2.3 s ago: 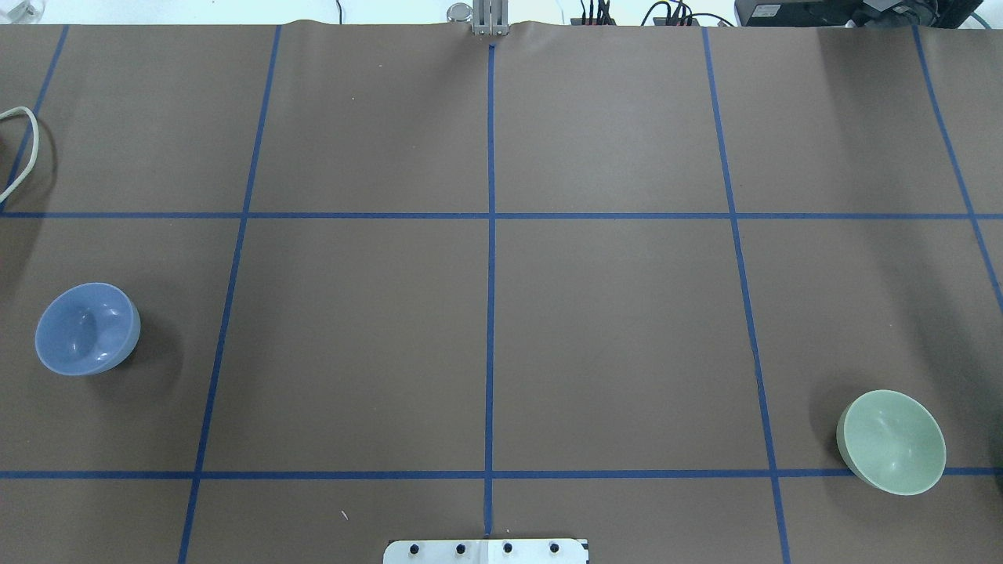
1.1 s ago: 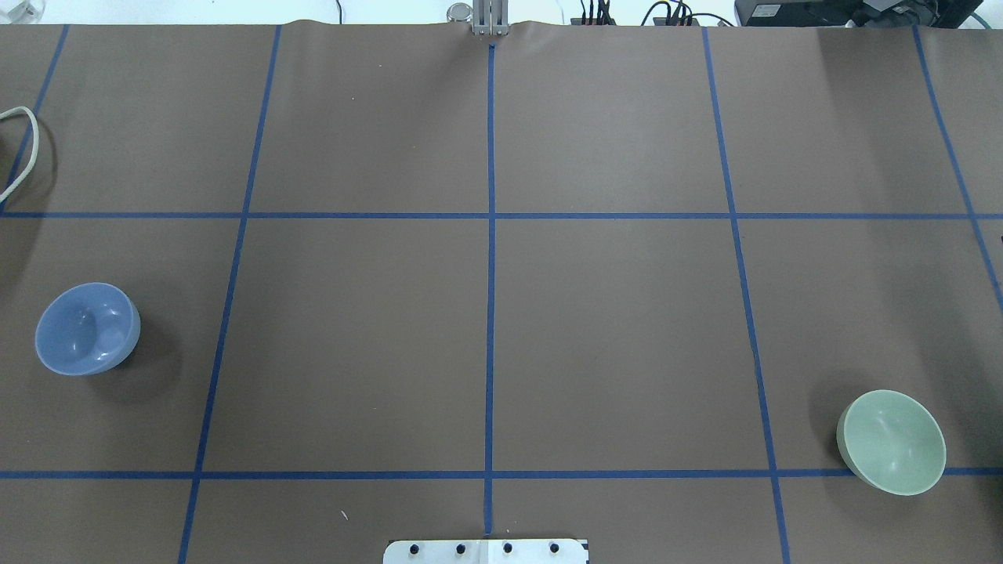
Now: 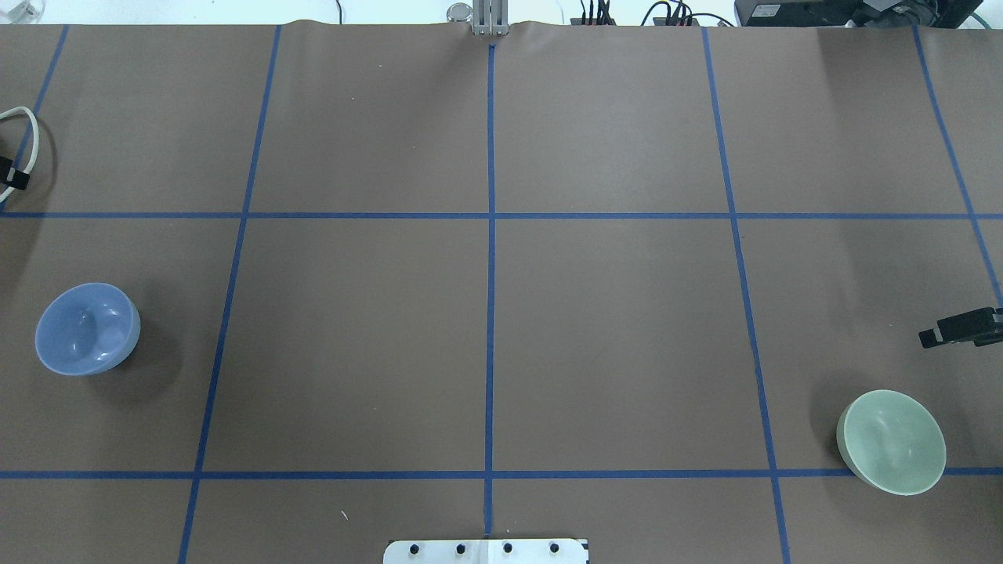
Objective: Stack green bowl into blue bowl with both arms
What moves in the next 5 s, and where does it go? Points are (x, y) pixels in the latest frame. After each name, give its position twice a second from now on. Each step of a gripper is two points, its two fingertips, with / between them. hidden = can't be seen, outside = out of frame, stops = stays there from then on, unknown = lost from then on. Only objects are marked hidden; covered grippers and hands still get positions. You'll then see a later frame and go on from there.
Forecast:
blue bowl: (88, 329) (88, 329) (88, 329) (88, 329) (88, 329) (88, 329) (88, 329) (116, 307) (173, 267) (275, 241) (353, 246)
robot's left gripper: outside/(23, 179) outside/(17, 196) outside/(43, 226) (14, 257)/(65, 268) (34, 286)/(82, 297) (36, 304)/(79, 315) (55, 307)/(77, 313) (72, 306)/(74, 307) (141, 259)/(143, 259) (251, 240)/(253, 239) (316, 249)/(318, 249)
robot's right gripper: (922, 342)/(970, 340) (948, 387)/(997, 384) (956, 411)/outside (948, 417)/(995, 410) (946, 417)/(992, 410) (944, 417)/(990, 409) (943, 416)/(990, 409) (943, 416)/(989, 408) (931, 419)/(978, 413) (916, 423)/(964, 415) (904, 425)/(948, 417)

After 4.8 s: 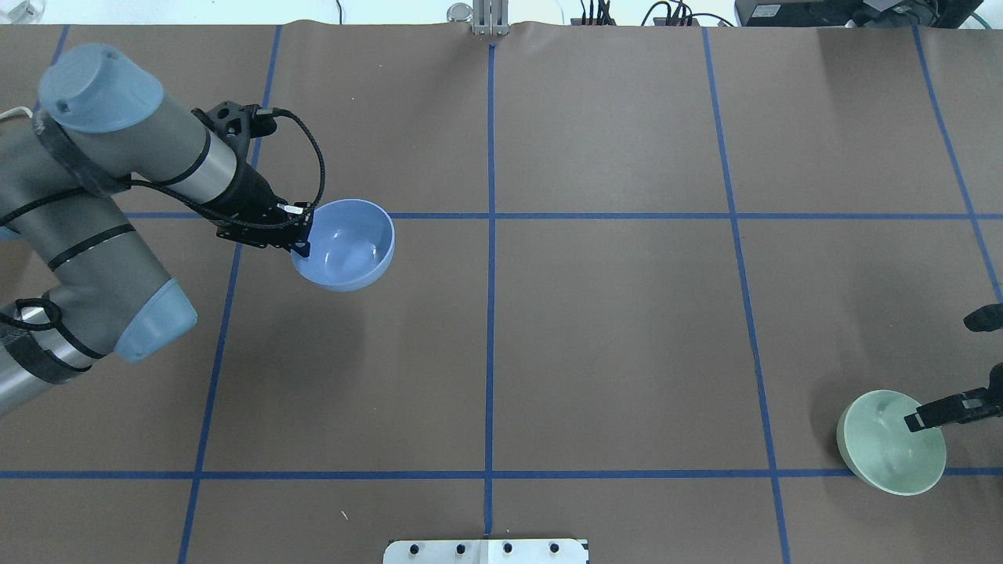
blue bowl: (343, 244) (370, 248) (397, 253) (428, 265) (458, 277) (487, 289) (489, 294) (490, 300) stops
green bowl: (892, 442) (879, 434) (865, 425) (847, 394) (828, 362) (810, 332) (808, 329) (806, 326) (772, 295) (663, 261) (563, 255)
robot's left gripper: (301, 249)/(304, 249) (329, 248)/(332, 248) (355, 260)/(358, 260) (406, 287)/(408, 286) (440, 293)/(443, 292) (443, 296)/(446, 296) (443, 300)/(446, 299) (447, 306)/(451, 305) (404, 284)/(456, 279) (229, 194)/(288, 192) (36, 167)/(93, 178)
robot's right gripper: (908, 424)/(955, 415) (900, 429)/(920, 425) (895, 424)/(898, 424) (872, 394)/(875, 393) (845, 349)/(847, 350) (838, 337)/(840, 337) (838, 334)/(840, 334) (836, 333)/(838, 333) (809, 307)/(812, 307) (693, 258)/(695, 259) (599, 268)/(602, 269)

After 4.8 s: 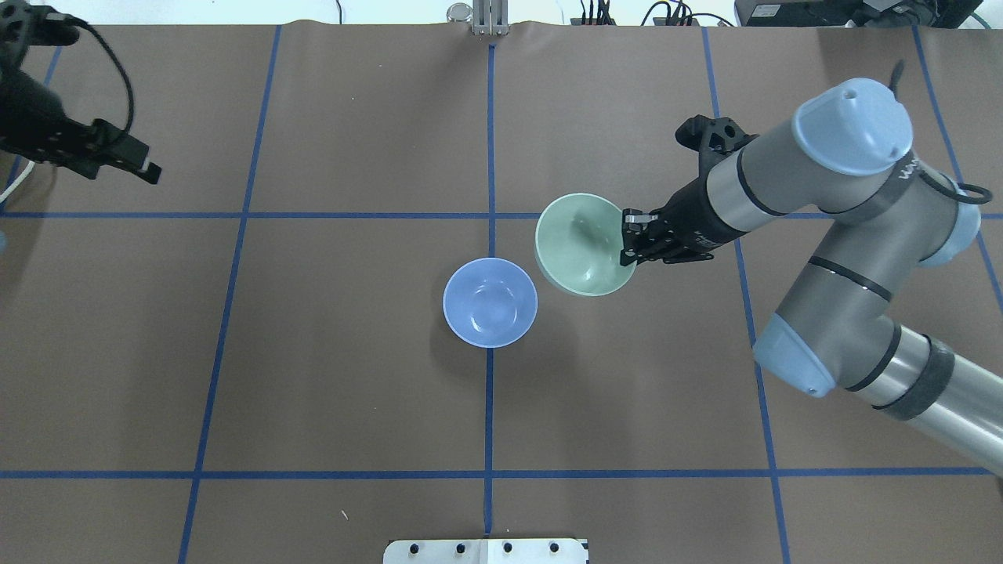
green bowl: (585, 244) (533, 270) (509, 279) (503, 279) (492, 283) (489, 289) (491, 291) stops
robot's left gripper: (102, 169)/(159, 174) outside/(18, 180) outside outside outside outside outside stops
robot's right gripper: (626, 260)/(628, 261) (572, 283)/(575, 283) (549, 289)/(552, 290) (542, 288)/(545, 289) (531, 292)/(534, 293) (528, 299)/(531, 299) (529, 300)/(532, 301) (524, 299)/(528, 300) (496, 290)/(539, 298) (501, 269)/(557, 281) (586, 180)/(639, 194)

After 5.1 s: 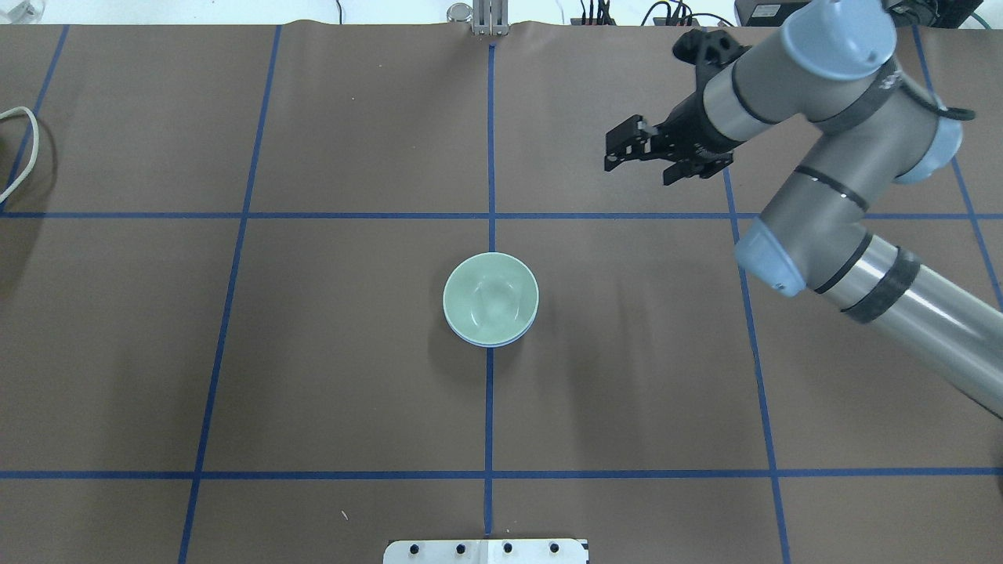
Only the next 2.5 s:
robot's right gripper: (612, 166)/(665, 178) (785, 118)/(840, 122) (927, 121)/(980, 119) outside outside outside

